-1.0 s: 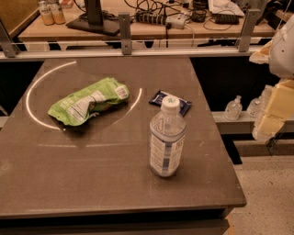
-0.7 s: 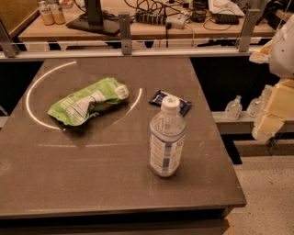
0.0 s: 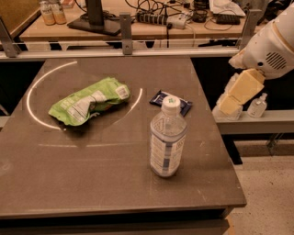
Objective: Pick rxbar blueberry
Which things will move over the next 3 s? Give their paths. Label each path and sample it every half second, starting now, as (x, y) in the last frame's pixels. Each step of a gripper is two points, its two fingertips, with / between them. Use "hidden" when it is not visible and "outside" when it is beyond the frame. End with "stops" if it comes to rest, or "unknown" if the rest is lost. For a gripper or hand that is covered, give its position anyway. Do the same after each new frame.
robot gripper: (223, 115)/(215, 112) (192, 115)/(185, 109) (176, 114)/(169, 109) (167, 114)/(159, 110) (165, 113)/(158, 108) (168, 112)/(162, 105) (170, 111)/(166, 103)

